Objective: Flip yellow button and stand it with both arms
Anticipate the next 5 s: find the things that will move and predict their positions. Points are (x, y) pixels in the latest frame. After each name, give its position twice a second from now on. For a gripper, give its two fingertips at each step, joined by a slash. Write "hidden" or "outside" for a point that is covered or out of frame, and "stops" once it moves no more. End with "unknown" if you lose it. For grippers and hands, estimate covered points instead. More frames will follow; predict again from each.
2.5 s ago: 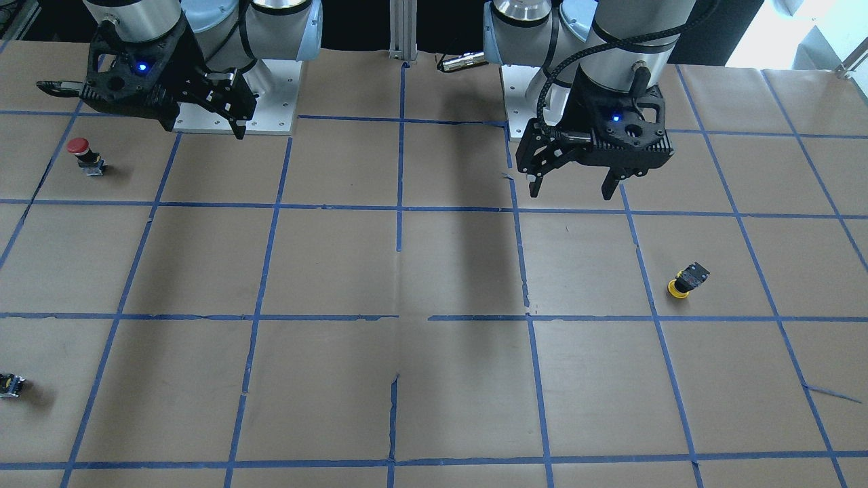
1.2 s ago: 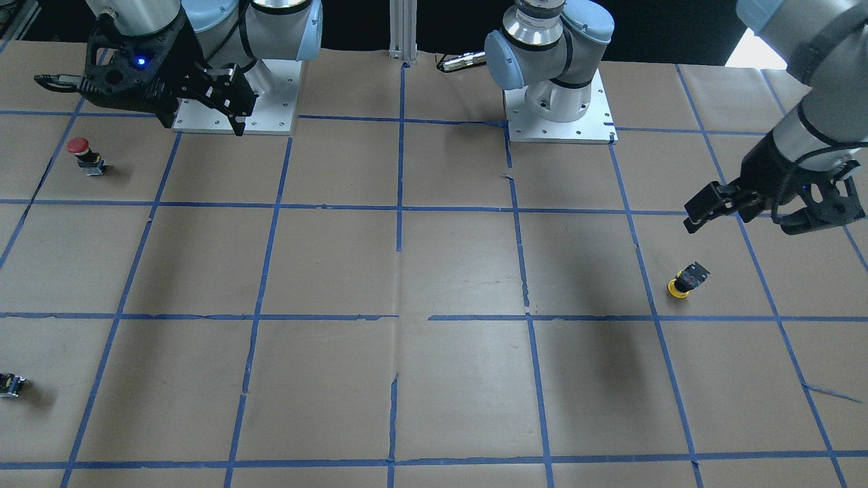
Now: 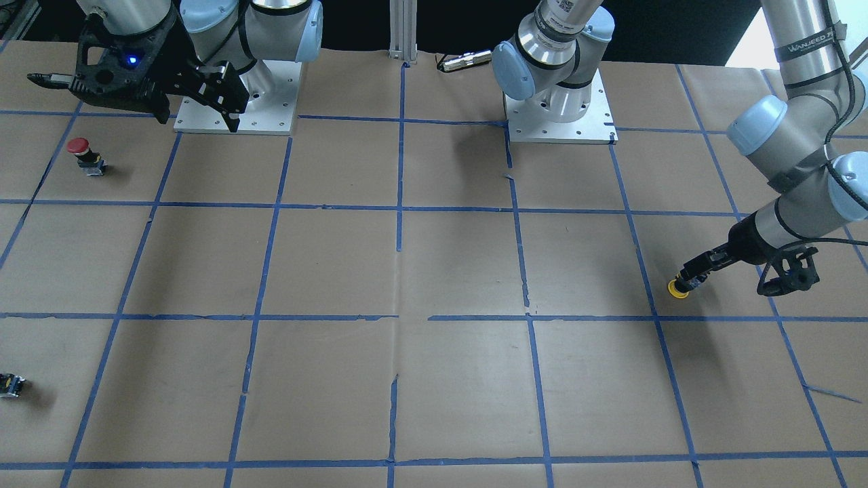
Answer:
yellow push button: (688, 281) (686, 281) (639, 277) (582, 272) (526, 267) (448, 227) (368, 185) (290, 144) stops
robot's left gripper: (721, 263)/(685, 276) (710, 266)/(684, 276) (699, 269)/(687, 274) (650, 270)/(642, 273) (544, 260)/(542, 262) (403, 223)/(404, 220) (312, 157)/(318, 150) (304, 146)/(311, 140) stops
robot's right gripper: (233, 127)/(169, 119) (234, 127)/(170, 119) (234, 127)/(171, 119) (234, 126)/(171, 118) (249, 134)/(199, 120) (267, 139)/(237, 119) (268, 152)/(247, 132) (248, 143)/(232, 125) (251, 135)/(238, 120) (261, 151)/(251, 132) (264, 152)/(258, 136)

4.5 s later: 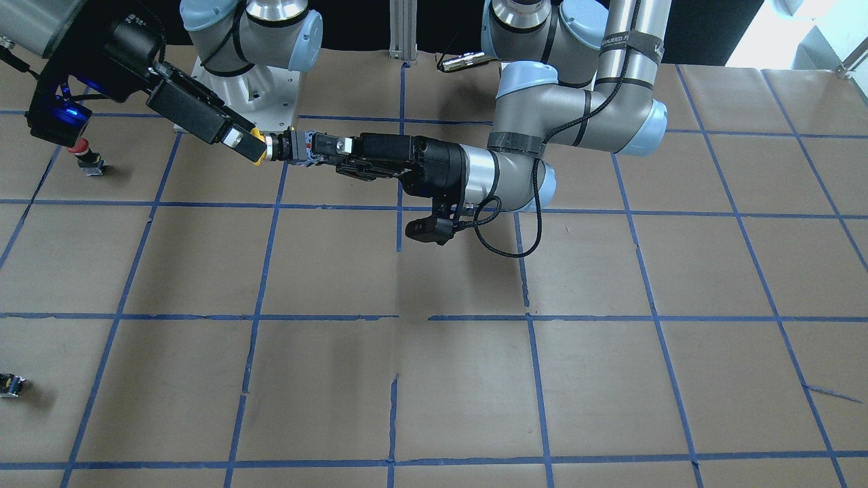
yellow push button: (290, 146) (290, 147) (290, 148) (288, 148) (272, 151) (204, 168) (135, 185) (71, 201) (38, 206) (42, 219) (45, 233)
robot's left gripper: (303, 149)/(310, 143) (303, 151)/(310, 145) (303, 150)/(310, 144) (304, 150)/(314, 141) (308, 146)/(324, 125) (358, 178)/(334, 151) (483, 203)/(436, 195) (590, 182)/(533, 187) (620, 190)/(558, 194) (625, 185)/(562, 190) (626, 182)/(563, 186)
robot's right gripper: (261, 151)/(251, 132) (264, 152)/(258, 136) (268, 154)/(263, 141) (271, 151)/(267, 142) (249, 158)/(247, 148) (182, 176)/(171, 172) (144, 178)/(120, 185) (72, 195)/(48, 209) (41, 195)/(18, 211) (35, 211)/(14, 227) (48, 223)/(29, 240)

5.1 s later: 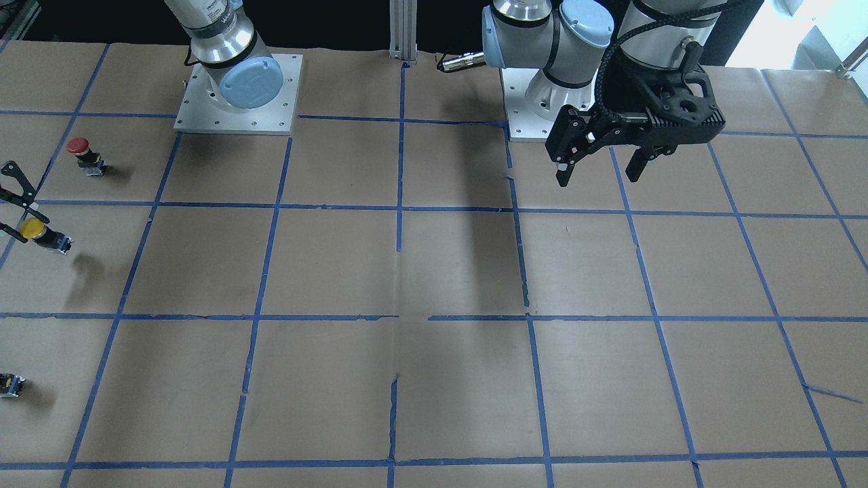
robot's right gripper: (49, 224)/(30, 241) (46, 229)/(28, 246) (46, 233)/(27, 249) (52, 230)/(27, 253) (45, 217)/(2, 252) (24, 184)/outside (89, 127)/(32, 133) (188, 117)/(132, 105) (223, 137)/(162, 124) (228, 133)/(166, 121) (218, 122)/(155, 108)

